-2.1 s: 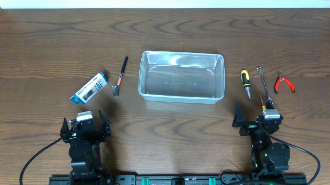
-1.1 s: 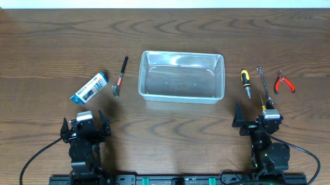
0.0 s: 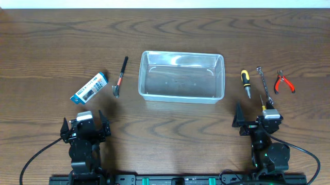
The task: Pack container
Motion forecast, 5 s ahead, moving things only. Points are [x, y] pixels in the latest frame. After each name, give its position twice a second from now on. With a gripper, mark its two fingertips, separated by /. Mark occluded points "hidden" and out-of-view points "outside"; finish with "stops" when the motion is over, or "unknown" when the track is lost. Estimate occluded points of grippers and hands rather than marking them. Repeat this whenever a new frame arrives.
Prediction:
blue and white box: [89, 88] [89, 88] [89, 88] [89, 88] [89, 88] [89, 88] [89, 88] [89, 88] [90, 89] [88, 84] [81, 71]
robot's left gripper: [71, 118]/[99, 112] [71, 118]/[99, 112] [76, 108]/[104, 103] [62, 60]/[96, 63] [64, 59]/[96, 68] [67, 65]/[93, 76] [71, 74]/[93, 84] [79, 83]/[98, 91] [86, 90]/[100, 96] [92, 90]/[94, 91] [87, 81]/[90, 82]

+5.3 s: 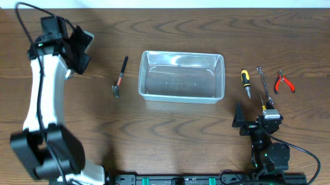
blue and white box: [78, 63] hidden hidden [180, 78] [180, 88] [180, 91] [179, 92] [175, 90] stops
clear plastic container: [181, 77] [181, 77] [181, 77] [181, 77] [182, 78] [182, 80] [182, 82] stops
robot's left gripper: [79, 58]/[82, 60] [125, 34]/[128, 36] [174, 54]/[175, 57] [188, 79]/[189, 81] [185, 88]/[186, 90] [184, 87]/[187, 93] [179, 79]/[189, 98] [173, 55]/[185, 77] [132, 44]/[152, 62] [94, 63]/[120, 71] [102, 85]/[123, 91]

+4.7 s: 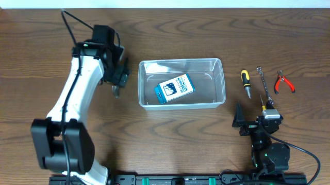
small hammer with black and orange handle: [120, 78] [120, 78] [120, 78] [120, 78] [120, 78] [120, 78] [120, 78] [119, 76] [116, 65] [127, 52] [163, 57]
robot's left gripper: [98, 74]/[122, 81] [106, 86]/[124, 91] [111, 85]/[128, 89] [114, 89]/[127, 92] [107, 92]/[116, 93] [110, 92]/[116, 93] [114, 93]/[115, 93] [115, 93]/[115, 94] [112, 77]/[112, 78] [117, 66]/[118, 66] [153, 75]/[154, 75]

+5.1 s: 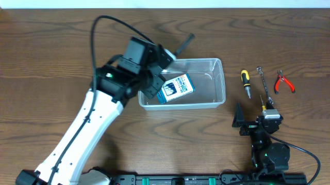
small hammer with black and orange handle: [171, 58] [190, 77] [186, 91] [184, 95] stops
robot's left gripper: [159, 78]/[159, 79] [170, 93]/[170, 93] [169, 101]/[169, 101] [167, 102]/[167, 103] [162, 95]/[167, 104] [158, 74]/[164, 84] [128, 59]/[143, 67] [85, 51]/[109, 43] [81, 53]/[104, 42] stops
robot's right gripper: [239, 103]/[266, 102] [239, 103]/[266, 102] [239, 103]/[266, 102] [239, 103]/[266, 102] [239, 103]/[266, 102] [239, 103]/[266, 102] [239, 103]/[266, 102] [239, 103]/[266, 102] [239, 103]/[266, 102] [239, 103]/[267, 102] [251, 91]/[282, 92]

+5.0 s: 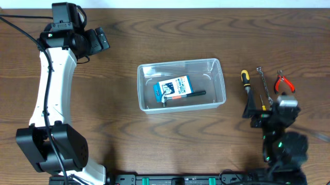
stubby yellow and black screwdriver: [246, 83] [246, 83] [246, 83] [246, 83] [246, 83] [246, 83] [246, 83] [246, 83] [246, 84] [248, 77] [253, 58]
robot's right gripper: [251, 91]/[282, 92] [267, 54]/[301, 53] [251, 65]/[278, 64] [243, 77]/[262, 76] [235, 81]/[257, 78] [237, 83]/[252, 81] [239, 77]/[253, 74] [237, 79]/[251, 77] [241, 78]/[245, 77] [243, 77]/[248, 76] [244, 50]/[249, 49]

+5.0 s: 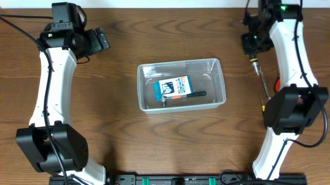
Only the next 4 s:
stubby yellow and black screwdriver: [253, 58] [212, 60] [202, 70] [201, 81] [200, 87] [200, 87] [200, 85] stops
robot's right gripper: [244, 50]/[249, 49] [201, 53]/[207, 51] [194, 60]/[199, 59] [195, 75]/[200, 74] [194, 82]/[200, 80] [194, 82]/[200, 80] [193, 82]/[201, 80] [194, 75]/[204, 73] [250, 60]/[268, 59]

